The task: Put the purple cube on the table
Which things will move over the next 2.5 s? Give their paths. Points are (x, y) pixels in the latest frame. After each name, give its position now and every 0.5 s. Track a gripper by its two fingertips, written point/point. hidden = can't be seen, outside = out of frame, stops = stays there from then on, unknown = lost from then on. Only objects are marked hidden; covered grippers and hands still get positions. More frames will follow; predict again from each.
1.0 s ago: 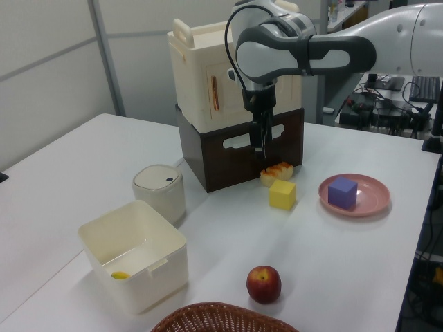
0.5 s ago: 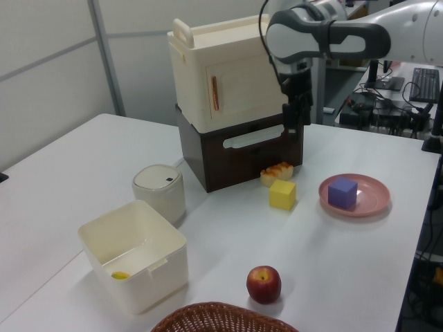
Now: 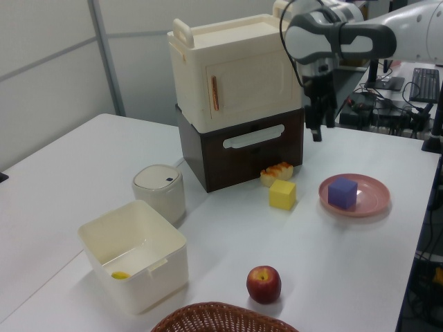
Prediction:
purple cube: (343, 193) (343, 193) (342, 193) (341, 194) (334, 179) (291, 200)
gripper: (332, 129)/(320, 142) (345, 162)/(333, 175) (345, 172)/(334, 186) (345, 181)/(338, 193) (338, 168)/(332, 178) (294, 171)/(288, 186)

